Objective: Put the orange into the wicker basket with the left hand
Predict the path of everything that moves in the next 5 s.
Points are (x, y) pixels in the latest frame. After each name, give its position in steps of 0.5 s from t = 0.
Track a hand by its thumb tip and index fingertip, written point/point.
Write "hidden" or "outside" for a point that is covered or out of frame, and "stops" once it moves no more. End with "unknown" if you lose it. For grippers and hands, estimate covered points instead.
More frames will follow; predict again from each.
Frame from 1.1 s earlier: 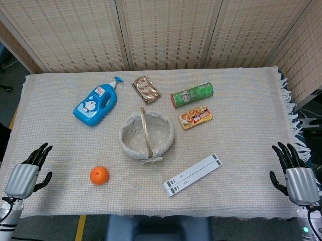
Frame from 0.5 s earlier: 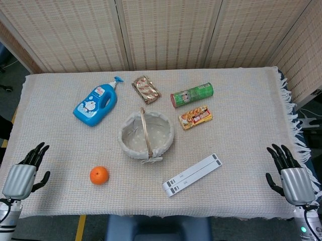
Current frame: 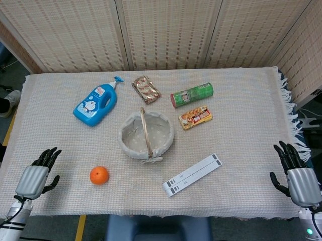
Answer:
orange: (99, 175) (99, 175) (99, 175) (99, 175) (99, 177) (98, 170) (98, 145) (120, 134) (141, 136) (140, 136) (136, 136)
left robot hand: (58, 176)/(61, 150) (81, 178)/(85, 151) (97, 185)/(103, 158) (105, 187)/(111, 161) (109, 185)/(114, 165) (110, 171)/(113, 160) (110, 144)/(113, 133) (132, 133)/(135, 122) (153, 134)/(155, 120) (146, 134)/(148, 118) (106, 119)/(109, 104)
right robot hand: (272, 173)/(274, 145) (276, 171)/(281, 143) (274, 171)/(278, 143) (273, 171)/(276, 143) (272, 171)/(275, 143) (272, 171)/(275, 143) (271, 172)/(274, 144) (272, 172)/(275, 144) (272, 173)/(273, 145) (271, 173)/(272, 145) (269, 174)/(269, 146)

